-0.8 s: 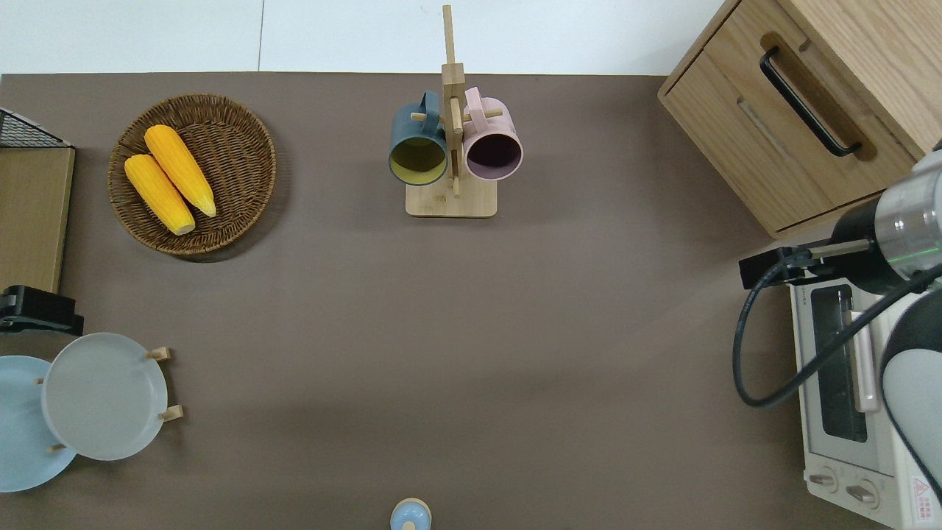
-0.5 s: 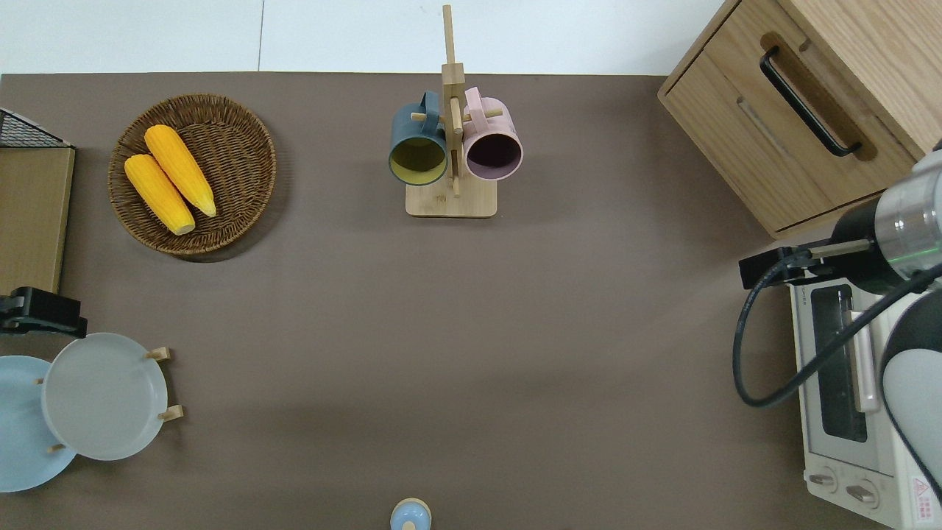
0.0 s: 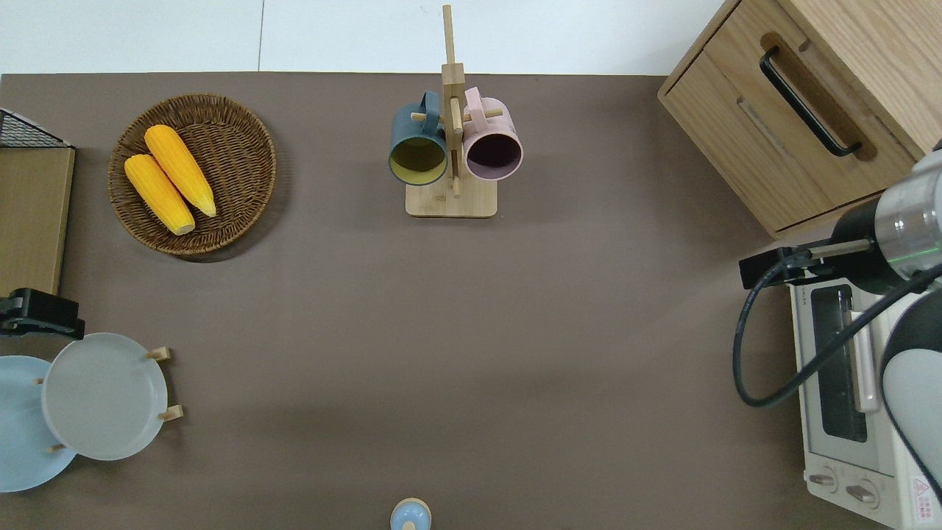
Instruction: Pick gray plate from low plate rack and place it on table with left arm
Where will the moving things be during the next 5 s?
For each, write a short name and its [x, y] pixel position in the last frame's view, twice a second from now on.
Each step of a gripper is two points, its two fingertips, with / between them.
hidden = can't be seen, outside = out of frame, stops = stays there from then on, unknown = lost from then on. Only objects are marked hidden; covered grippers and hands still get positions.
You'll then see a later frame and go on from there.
gray plate: [104, 396] [104, 396] [104, 396] [104, 396] [106, 396] [94, 395] [122, 382] [180, 363] [236, 350] [244, 354] [252, 358]
robot's left gripper: [77, 333]/outside [75, 343]/outside [71, 371]/outside [66, 400]/outside [66, 412]/[44, 416] [61, 410]/[51, 412] [30, 406]/[19, 409] [145, 379]/[136, 382] [208, 371]/[200, 374] [218, 385]/[201, 393] [236, 374]/[183, 400]

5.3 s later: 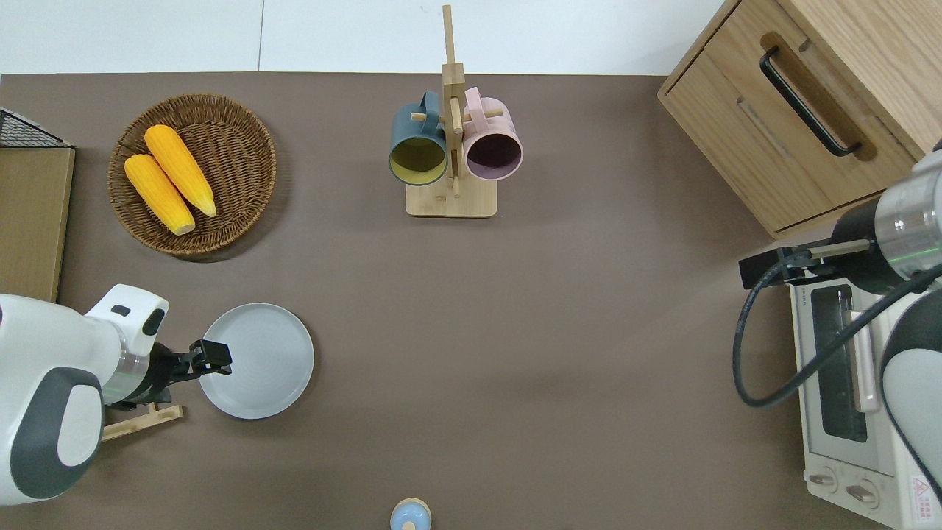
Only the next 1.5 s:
robot's left gripper: [226, 369]/[171, 395] [172, 345]/[106, 372] [97, 350]/[15, 375] [94, 354]/[8, 371]

